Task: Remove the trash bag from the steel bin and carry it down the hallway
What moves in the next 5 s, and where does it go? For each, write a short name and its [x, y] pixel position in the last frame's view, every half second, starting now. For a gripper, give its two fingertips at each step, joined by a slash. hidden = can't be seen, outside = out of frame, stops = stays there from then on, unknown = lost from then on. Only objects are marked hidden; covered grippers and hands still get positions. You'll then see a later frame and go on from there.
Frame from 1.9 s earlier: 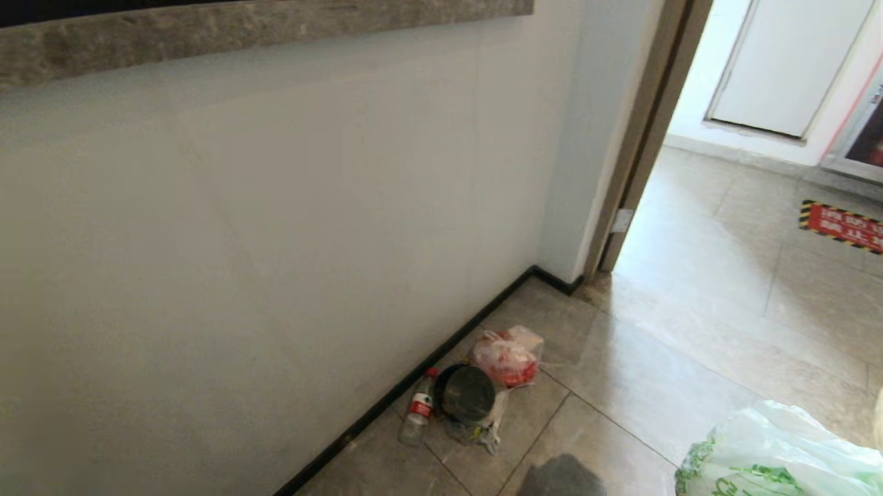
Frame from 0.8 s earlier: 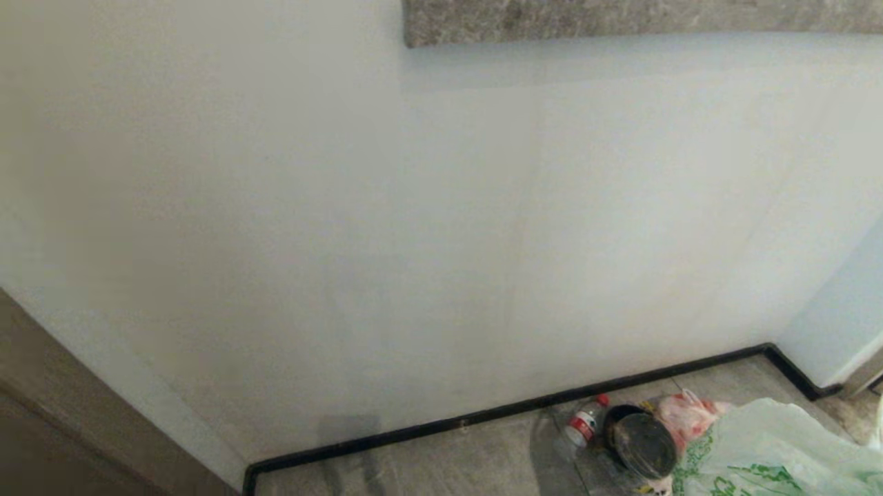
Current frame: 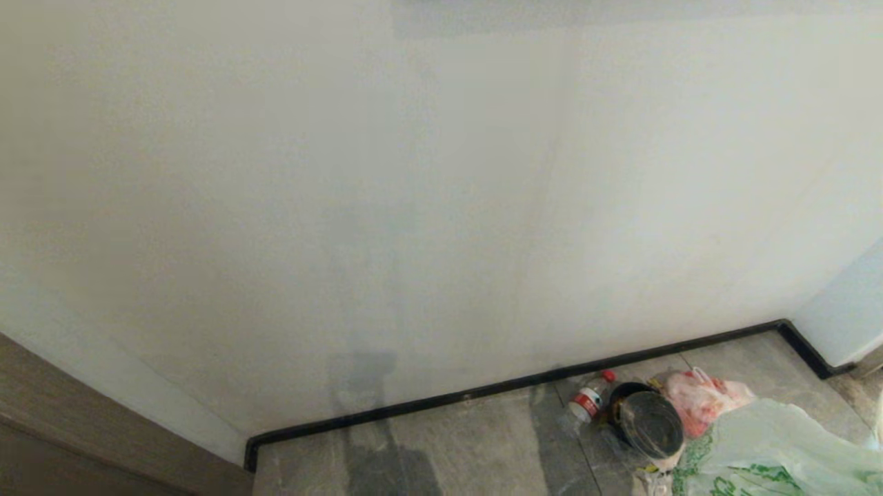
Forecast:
white plastic trash bag with green print: [775, 462] [776, 459] [786, 458] [784, 442] [767, 422] [685, 419] [591, 427] [558, 437] [560, 430] stops
robot's right gripper: outside outside outside outside [827, 390]/[829, 389] [687, 374]/[689, 373] [600, 398]/[626, 385] [584, 390]/[638, 371] [725, 351]/[761, 358] outside outside

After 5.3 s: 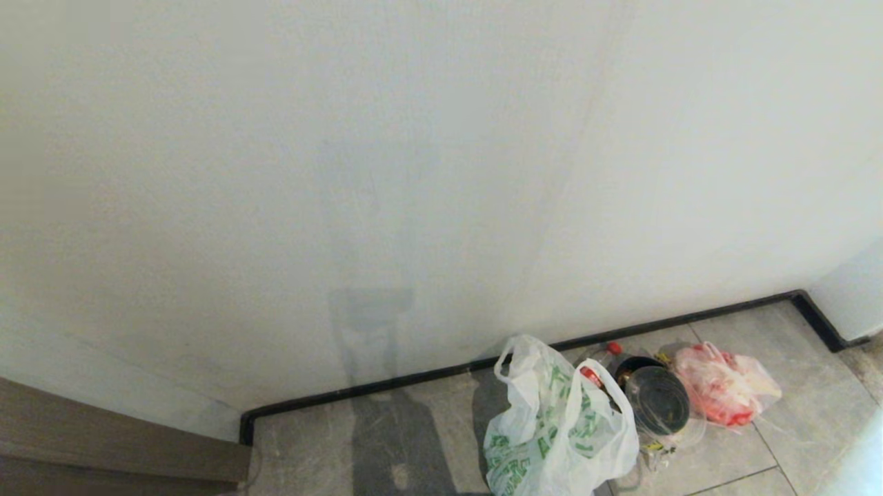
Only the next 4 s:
white plastic trash bag with green print: [560, 430] [560, 430] [560, 430] [558, 434] [556, 441] [553, 451] [552, 459] stops

